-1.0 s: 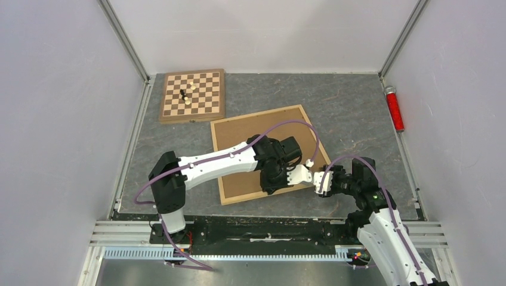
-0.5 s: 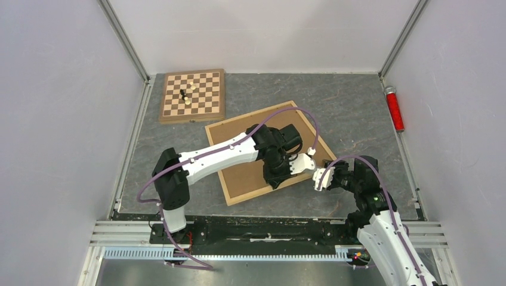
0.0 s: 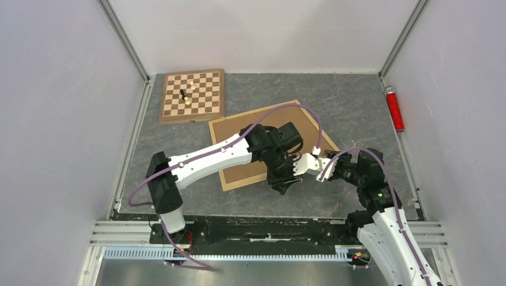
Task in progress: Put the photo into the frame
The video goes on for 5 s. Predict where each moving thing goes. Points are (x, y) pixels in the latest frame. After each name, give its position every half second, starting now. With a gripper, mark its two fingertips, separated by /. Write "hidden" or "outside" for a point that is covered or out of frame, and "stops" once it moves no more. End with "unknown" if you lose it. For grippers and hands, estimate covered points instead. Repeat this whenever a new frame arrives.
wooden picture frame with photo: (267, 141) (276, 130) (285, 121) (293, 106) (311, 88) (323, 81) (350, 80) (329, 115) (300, 157) (291, 163) (289, 163)
robot's left gripper: (284, 187)/(284, 193) (269, 144)/(272, 163) (235, 97)/(247, 118) (203, 67)/(223, 87) (208, 71)/(226, 85) (221, 79)/(238, 91) (225, 86)/(241, 97) (233, 90)/(248, 101) (235, 100)/(249, 111) (235, 107)/(249, 117) (235, 109)/(248, 119)
robot's right gripper: (321, 159)/(324, 150) (325, 141)/(328, 132) (327, 127)/(330, 120) (328, 107)/(332, 102) (345, 79)/(349, 76) (363, 66)/(366, 63) (394, 63)/(398, 61) (396, 100)/(400, 99) (362, 148)/(363, 147) (350, 152)/(351, 152) (352, 137)/(364, 134)

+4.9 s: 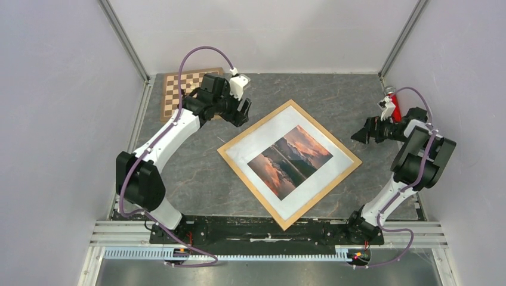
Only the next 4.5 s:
wooden picture frame with photo: (289, 163) (289, 163) (289, 163) (289, 163) (282, 154) (282, 153) (282, 153) (281, 152) (276, 147) (273, 144)
robot's left gripper: (234, 109)/(248, 119) (213, 113)/(232, 124) (206, 120)/(226, 131) (208, 120)/(227, 131) (206, 120)/(226, 131) (203, 120)/(224, 130) (202, 119)/(222, 129) (201, 120)/(222, 130) (194, 120)/(215, 128) (177, 120)/(199, 122)
robot's right gripper: (352, 136)/(364, 133) (346, 126)/(364, 114) (345, 165)/(363, 151) (352, 180)/(369, 166) (354, 143)/(373, 133) (337, 115)/(356, 106) (342, 150)/(360, 138) (339, 152)/(357, 141) (338, 126)/(358, 118) (344, 131)/(367, 121)

